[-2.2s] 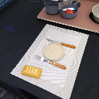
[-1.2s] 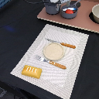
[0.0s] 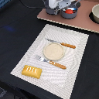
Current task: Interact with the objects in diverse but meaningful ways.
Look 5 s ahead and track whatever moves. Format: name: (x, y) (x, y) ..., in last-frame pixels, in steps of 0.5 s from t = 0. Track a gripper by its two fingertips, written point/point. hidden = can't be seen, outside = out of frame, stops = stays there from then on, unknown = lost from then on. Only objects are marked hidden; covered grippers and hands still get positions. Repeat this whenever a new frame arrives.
gripper: (58, 12)/(66, 8) (56, 12)/(65, 8) (56, 13)/(64, 9) (57, 14)/(66, 10) (57, 14)/(66, 11) (57, 14)/(66, 11) (57, 15)/(66, 11) (57, 15)/(66, 11) (59, 14)/(66, 11) (62, 14)/(62, 14) (63, 13)/(63, 13)

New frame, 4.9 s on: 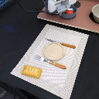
gray frying pan: (68, 12) (76, 10) (78, 9) (68, 19) (58, 26) (53, 26) (47, 26) (42, 27) (39, 26) (35, 28) (32, 33)
red toy tomato: (69, 13) (76, 9) (77, 7) (66, 18) (56, 25) (51, 25) (45, 26) (40, 27) (39, 26) (37, 28) (33, 34)
blue and white toy fish: (68, 10) (78, 8) (79, 7) (69, 17) (59, 24) (55, 25) (49, 24) (43, 25) (40, 23) (36, 25) (32, 31)
gripper: (62, 13)/(62, 13) (68, 9)/(68, 9) (68, 6)/(68, 6) (58, 15)/(58, 15) (49, 22)/(49, 22) (44, 21)/(44, 21) (37, 21)/(37, 21) (31, 24)/(32, 24) (30, 25)/(30, 25) (28, 29)/(28, 29) (23, 36)/(23, 36)

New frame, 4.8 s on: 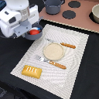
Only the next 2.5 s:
gray frying pan: (33, 32) (29, 36) (28, 38) stops
red toy tomato: (34, 32) (30, 37) (30, 40) (29, 40) stops
blue and white toy fish: (34, 29) (30, 33) (28, 36) (27, 37) stops
gripper: (25, 33)/(25, 33) (22, 39)/(22, 39) (19, 42)/(22, 40) (14, 41)/(25, 35) (11, 31)/(25, 23) (21, 25)/(33, 17)

